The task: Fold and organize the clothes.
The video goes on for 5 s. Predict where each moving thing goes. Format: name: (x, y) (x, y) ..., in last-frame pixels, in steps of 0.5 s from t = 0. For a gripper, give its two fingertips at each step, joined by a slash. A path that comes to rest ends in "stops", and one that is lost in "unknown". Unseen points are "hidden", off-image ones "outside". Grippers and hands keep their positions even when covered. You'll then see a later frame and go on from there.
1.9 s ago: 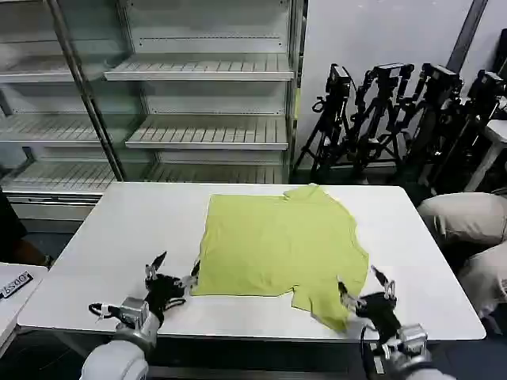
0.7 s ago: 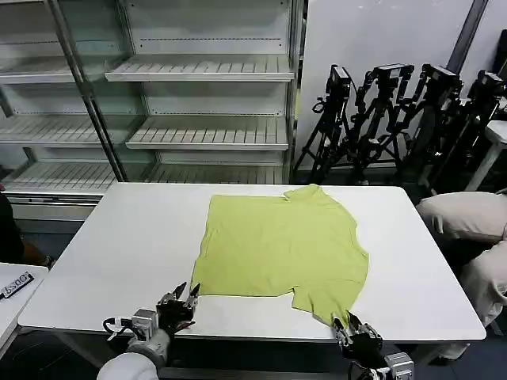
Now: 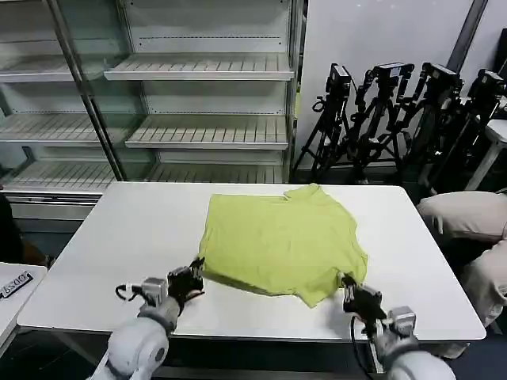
lime green T-shirt: (282, 242) (281, 230) (281, 227) (281, 227) (281, 228) (278, 235) (273, 252) (268, 268) stops
robot's left gripper: (203, 249)/(203, 249) (201, 230)/(201, 230) (190, 224)/(215, 225) (203, 237)/(204, 237) (201, 243)/(201, 243) (191, 256)/(191, 256) (165, 289)/(193, 294) (163, 276)/(193, 282) (179, 232)/(205, 236) (183, 214)/(206, 216) (192, 219)/(193, 219)
robot's right gripper: (337, 256)/(337, 256) (331, 229)/(331, 229) (322, 227)/(347, 224) (344, 244)/(345, 244) (347, 255)/(347, 255) (342, 270)/(342, 270) (326, 303)/(355, 296) (338, 276)/(368, 269) (313, 222)/(339, 218) (299, 205)/(322, 203) (303, 209)/(303, 209)

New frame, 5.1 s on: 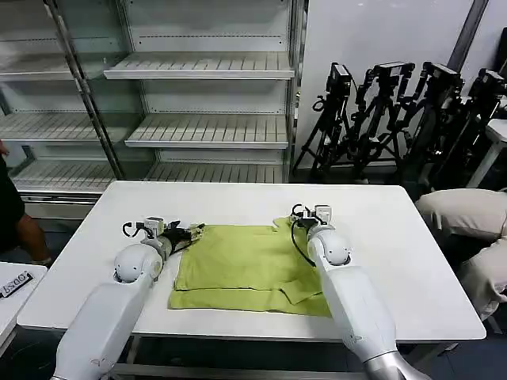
lime green T-shirt: (265, 268) (265, 268) (264, 269) (262, 272) (262, 276) (261, 281) (261, 283) (261, 283) (261, 283) (263, 283) (240, 282)
robot's left gripper: (193, 219)/(193, 219) (196, 222)/(196, 222) (192, 217)/(192, 217) (189, 232)/(189, 232) (187, 247)/(187, 247) (185, 250)/(185, 250) (174, 252)/(193, 258) (174, 251)/(200, 257) (186, 266)/(186, 266) (191, 269)/(191, 269) (159, 265)/(159, 265)
robot's right gripper: (302, 209)/(302, 209) (298, 210)/(298, 210) (303, 209)/(303, 209) (315, 225)/(315, 225) (316, 248)/(316, 248) (319, 255)/(319, 255) (318, 256)/(322, 255) (311, 258)/(339, 252) (312, 261)/(340, 255) (313, 262)/(341, 255) (314, 258)/(343, 251)

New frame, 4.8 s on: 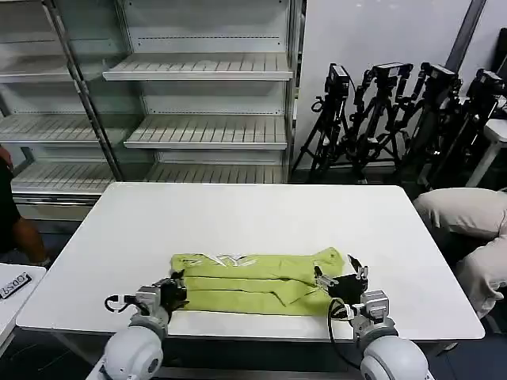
lime green T-shirt: (257, 283) (215, 280) (237, 279) (253, 279) (255, 281) (254, 282) (252, 281) (240, 277) (225, 273) (210, 269) (195, 265)
robot's left gripper: (182, 267)/(183, 267) (135, 252)/(136, 252) (199, 241)/(200, 242) (258, 246)/(258, 246) (256, 235)/(285, 242) (222, 244)/(250, 249) (215, 264)/(215, 264) (217, 271)/(217, 271) (173, 266)/(173, 266) (104, 222)/(105, 222) (189, 248)/(190, 249)
robot's right gripper: (314, 259)/(343, 252) (317, 260)/(346, 253) (329, 259)/(359, 253) (336, 256)/(366, 251) (337, 256)/(368, 250) (336, 255)/(366, 250) (337, 256)/(368, 251) (336, 257)/(367, 251) (336, 255)/(366, 249) (339, 255)/(369, 250) (340, 253)/(371, 248)

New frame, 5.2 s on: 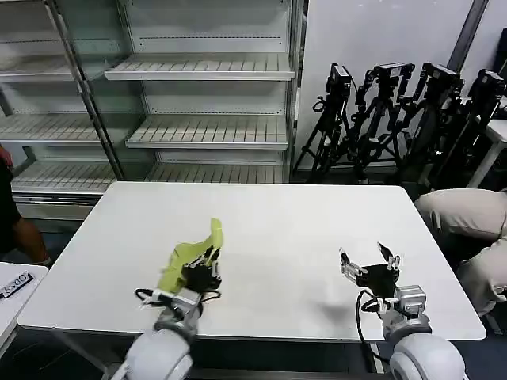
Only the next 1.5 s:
lime green T-shirt: (189, 263) (222, 271) (235, 275) (235, 275)
robot's left gripper: (211, 245)/(212, 246) (240, 237)/(270, 243) (218, 207)/(248, 211) (142, 204)/(171, 212)
robot's right gripper: (341, 248)/(373, 243) (342, 232)/(373, 226) (342, 224)/(373, 218) (335, 222)/(365, 215)

